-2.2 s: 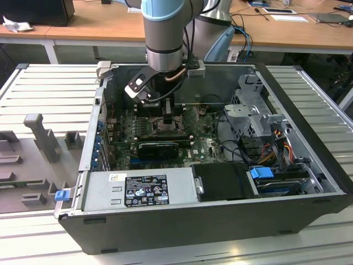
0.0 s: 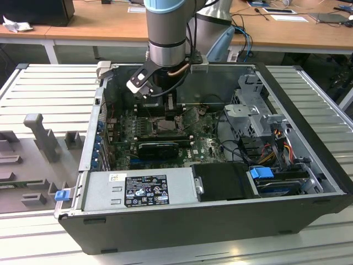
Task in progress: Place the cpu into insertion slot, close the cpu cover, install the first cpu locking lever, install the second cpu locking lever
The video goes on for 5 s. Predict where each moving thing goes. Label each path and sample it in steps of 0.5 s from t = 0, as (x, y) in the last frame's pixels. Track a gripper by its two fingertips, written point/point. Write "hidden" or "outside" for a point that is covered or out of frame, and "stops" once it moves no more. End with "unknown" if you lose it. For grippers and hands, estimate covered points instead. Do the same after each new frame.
gripper: (170, 120)/(170, 120) (170, 117)/(170, 117) (171, 117)/(171, 116) (172, 116)/(172, 116) (172, 115)/(172, 114) (174, 114)/(174, 114) (174, 113)/(174, 113) (176, 112)/(176, 112) (176, 111)/(176, 111) (178, 110)/(178, 110) (180, 109)/(180, 109)

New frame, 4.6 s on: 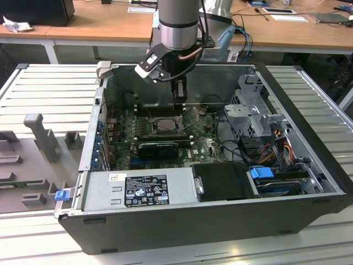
gripper: (178, 110)/(178, 110) (180, 109)/(180, 109) (183, 109)/(183, 109) (186, 109)/(186, 109) (189, 109)/(189, 109) (192, 109)/(192, 109) (192, 109)/(192, 109) (193, 109)/(193, 109) stops

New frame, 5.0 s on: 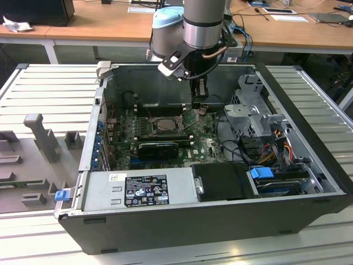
metal CPU cover frame: (189, 118) (189, 118) (189, 118) (188, 118) (187, 118) (185, 117) (183, 117) (180, 117) (175, 120) (170, 123) (167, 124)
gripper: (196, 109)/(196, 109) (201, 111)/(201, 111) (205, 113)/(205, 113) (204, 115)/(204, 115) (201, 115)/(201, 115) (198, 115)/(198, 115) (196, 115)/(196, 115) (193, 115)/(193, 115) (188, 115)/(188, 115) (181, 116)/(181, 116) (176, 118)/(176, 118)

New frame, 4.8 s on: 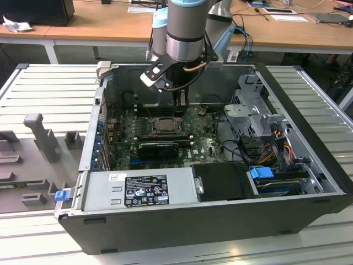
gripper: (177, 117)/(177, 117) (174, 120)/(174, 120) (169, 120)/(169, 120) (169, 120)/(169, 120) (168, 119)/(168, 119) (169, 114)/(169, 114) (169, 110)/(169, 110) stops

